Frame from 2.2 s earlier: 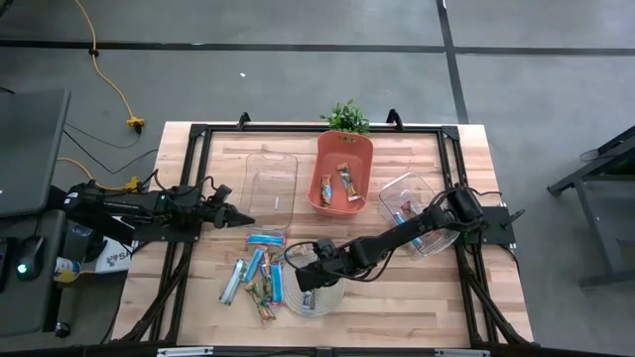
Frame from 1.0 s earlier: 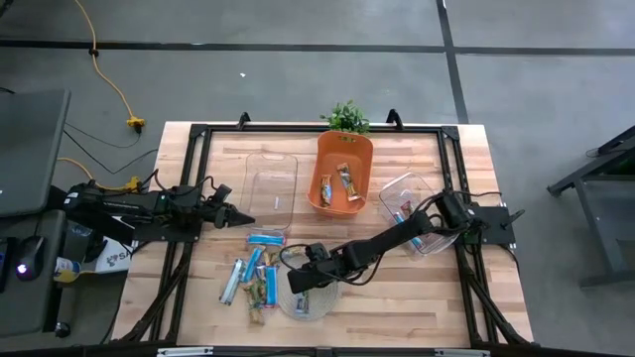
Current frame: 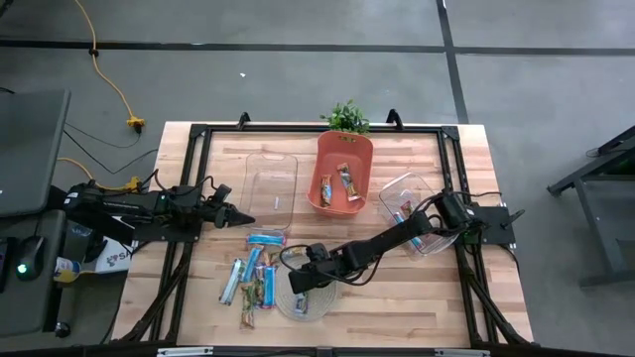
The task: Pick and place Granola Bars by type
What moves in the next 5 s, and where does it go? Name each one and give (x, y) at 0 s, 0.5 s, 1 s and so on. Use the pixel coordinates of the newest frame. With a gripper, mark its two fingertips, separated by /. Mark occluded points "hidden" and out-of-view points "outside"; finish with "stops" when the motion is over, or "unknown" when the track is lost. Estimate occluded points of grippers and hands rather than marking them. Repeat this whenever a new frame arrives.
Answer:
blue and white granola bar: (302, 297) (298, 297) (292, 285) (283, 251) (274, 218) (270, 187) (272, 179) (274, 188) (275, 197) (273, 199) (269, 201)
robot's right gripper: (302, 284)/(306, 282) (300, 284)/(303, 283) (291, 275)/(294, 273) (278, 246)/(280, 244) (271, 205)/(274, 201) (270, 176)/(272, 172) (273, 165)/(274, 162) (270, 180)/(272, 176) (273, 189)/(275, 186) (273, 192)/(275, 188) (271, 200)/(275, 191)

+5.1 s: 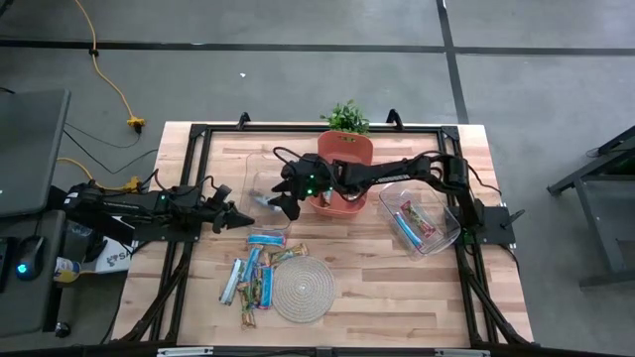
robot's left gripper: (254, 223)/(254, 223) (253, 217)/(253, 217) (238, 201)/(238, 201) (223, 191)/(223, 191) (223, 193)/(223, 193) (193, 173)/(193, 173) (200, 183)/(200, 183) (193, 175)/(193, 175) (209, 182)/(209, 182) (213, 207)/(213, 207) (213, 210)/(213, 210)
robot's right gripper: (268, 202)/(272, 192) (268, 180)/(269, 170) (288, 168)/(288, 167) (313, 171)/(313, 171) (370, 174)/(370, 174) (392, 174)/(392, 174) (409, 177)/(409, 177) (422, 180)/(422, 180) (413, 185)/(413, 185) (398, 198)/(398, 198) (401, 179)/(401, 179)

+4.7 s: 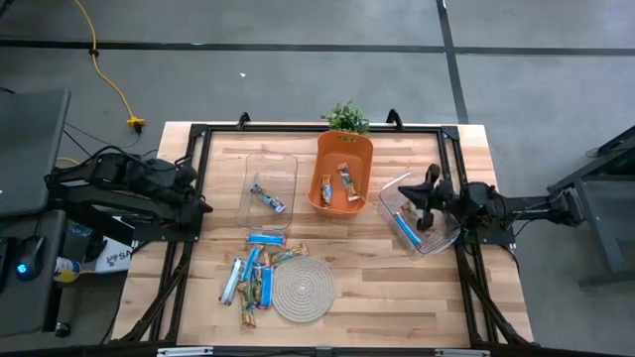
blue and white granola bar: (233, 282) (233, 282) (233, 282) (233, 282) (233, 282) (233, 282) (233, 282) (233, 282) (233, 281) (236, 268) (233, 249)
robot's left gripper: (213, 210)/(213, 210) (215, 212)/(215, 212) (228, 233)/(228, 233) (222, 261)/(222, 261) (226, 280)/(226, 280) (223, 281)/(231, 283) (220, 285)/(232, 289) (224, 289)/(235, 293) (226, 290)/(231, 293) (227, 289)/(229, 290) (244, 257)/(245, 259)

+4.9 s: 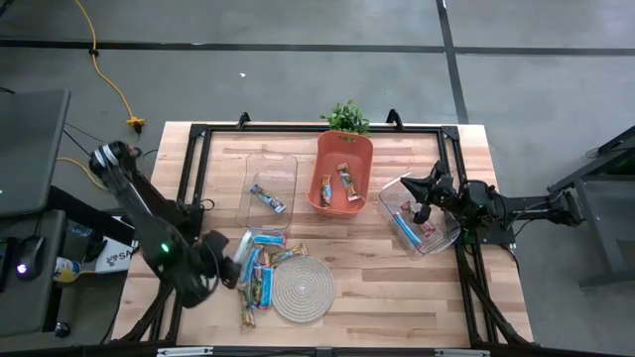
blue and white granola bar: (239, 256) (206, 221) (178, 190) (188, 158) (201, 146) (214, 161) (240, 165) (262, 168) (264, 179) (261, 187) (268, 193)
robot's left gripper: (240, 264)/(242, 265) (228, 223)/(227, 226) (189, 209)/(185, 213) (203, 162)/(202, 165) (210, 158)/(210, 159) (219, 177)/(220, 179) (254, 179)/(255, 181) (259, 174)/(259, 176) (252, 197)/(253, 198) (252, 188)/(253, 190) (260, 192)/(259, 194)

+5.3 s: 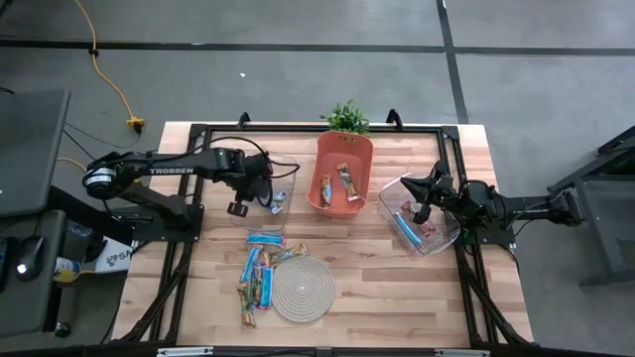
blue and white granola bar: (265, 199) (265, 199) (266, 199) (266, 199) (267, 199) (267, 199) (267, 199) (267, 197) (269, 185) stops
clear plastic container: (265, 192) (265, 192) (265, 192) (266, 192) (266, 191) (266, 191) (266, 191) (266, 189) (267, 179) (270, 176) (272, 176)
robot's left gripper: (256, 191)/(256, 194) (254, 187)/(252, 199) (270, 202)/(268, 211) (262, 252)/(258, 259) (268, 270)/(265, 277) (275, 260)/(273, 267) (274, 241)/(275, 246) (264, 232)/(264, 235) (265, 216)/(266, 219) (263, 228)/(263, 231) (267, 225)/(267, 228)

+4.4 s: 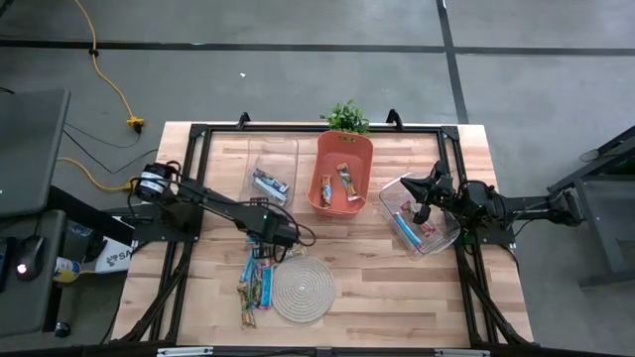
robot's left gripper: (263, 226)/(263, 228) (265, 225)/(265, 228) (269, 246)/(268, 249) (268, 272)/(266, 275) (263, 281)/(262, 283) (271, 262)/(265, 272) (275, 246)/(270, 257) (277, 237)/(272, 247) (268, 245)/(264, 255) (272, 241)/(266, 252) (273, 237)/(265, 248)

